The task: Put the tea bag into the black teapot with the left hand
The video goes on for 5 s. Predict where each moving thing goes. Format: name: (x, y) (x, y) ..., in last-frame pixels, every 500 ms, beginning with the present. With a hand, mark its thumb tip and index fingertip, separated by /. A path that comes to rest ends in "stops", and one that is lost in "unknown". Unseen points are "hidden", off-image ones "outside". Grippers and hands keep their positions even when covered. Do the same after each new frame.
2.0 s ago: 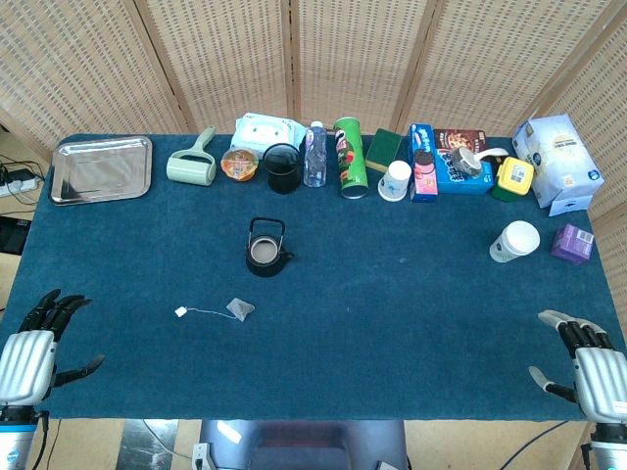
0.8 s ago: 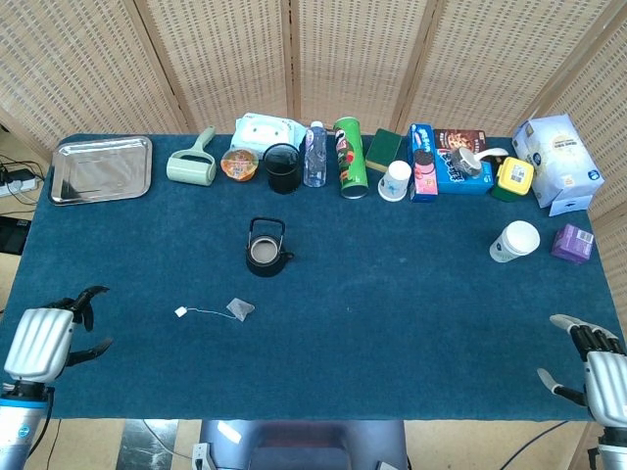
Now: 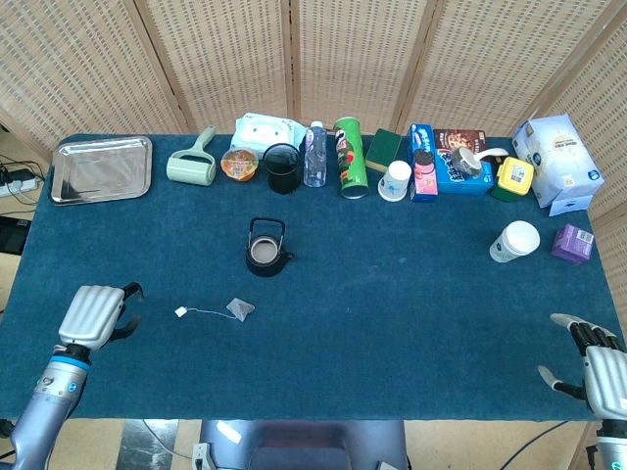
left robot hand: (139, 317)/(143, 299) (159, 309)/(163, 297) (167, 314)/(171, 302) (175, 315)/(177, 305) (178, 315)/(180, 306) (179, 315)/(181, 307) (179, 316)/(181, 308) stops
right robot hand: (540, 367)/(551, 316) (540, 366)/(552, 315) (540, 368)/(552, 317) (542, 370)/(554, 319) (543, 371)/(555, 321) (546, 373)/(559, 323) (547, 373)/(560, 324) (549, 374)/(562, 325) stops

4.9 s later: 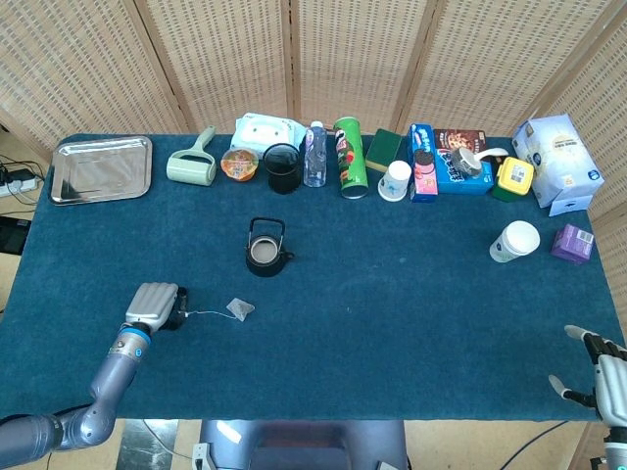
tea bag with string and tag: (239, 309) (239, 309) (239, 301) (236, 300) (212, 279) (218, 267) (235, 258) (250, 254) (261, 236) (260, 242) (260, 244)
left robot hand: (184, 316)/(185, 311) (183, 314)/(184, 310) (173, 300)/(174, 295) (178, 280)/(178, 275) (190, 262)/(191, 257) (206, 244)/(208, 239) (224, 229)/(225, 224) (236, 221)/(237, 216) (246, 216)/(247, 211) (247, 223)/(248, 218) (257, 237)/(259, 231)
right robot hand: (551, 377)/(564, 328) (551, 378)/(565, 329) (544, 373)/(556, 324) (536, 372)/(544, 321) (531, 372)/(538, 321) (530, 373)/(536, 322) (530, 374)/(536, 323) (533, 375)/(540, 324) (535, 377)/(544, 326) (537, 377)/(546, 326) (539, 378)/(549, 327)

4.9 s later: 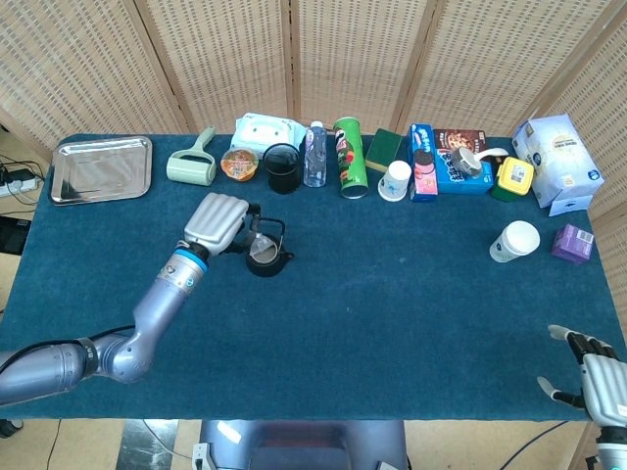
left robot hand: (255, 235)/(257, 230) (266, 243)/(269, 237) (275, 249)/(278, 244) (283, 256)/(286, 251) (276, 254)/(280, 246) (249, 261)/(264, 213) (212, 272)/(228, 212) (216, 270)/(232, 227) (230, 267)/(248, 240) (244, 269)/(261, 246) (242, 269)/(258, 248)
right robot hand: (539, 378)/(549, 327) (542, 380)/(553, 329) (545, 381)/(556, 331) (548, 382)/(559, 332) (550, 384)/(563, 333) (546, 381)/(557, 331) (538, 378)/(546, 327) (539, 378)/(547, 328) (543, 380)/(552, 330) (551, 384)/(562, 333) (551, 383)/(561, 333)

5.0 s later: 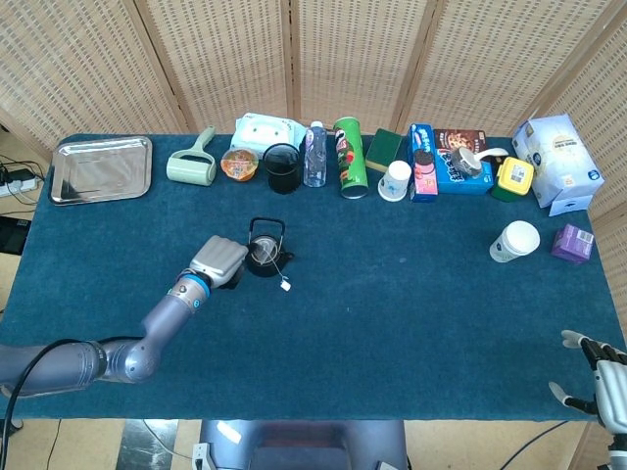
left robot hand: (242, 269)/(258, 248) (243, 267)/(260, 242) (246, 266)/(263, 242) (246, 267)/(261, 244) (247, 267)/(262, 244) (247, 265)/(263, 241) (244, 263)/(260, 238) (248, 270)/(263, 247) (243, 268)/(259, 246) (222, 258)/(238, 231) (152, 272)/(159, 235)
right robot hand: (551, 383)/(561, 333) (549, 383)/(560, 333) (551, 385)/(563, 334) (551, 386)/(564, 335) (551, 386)/(564, 335) (552, 386)/(565, 335) (550, 385)/(562, 334) (552, 386)/(564, 336) (551, 386)/(564, 336) (547, 382)/(558, 331) (542, 375)/(551, 323)

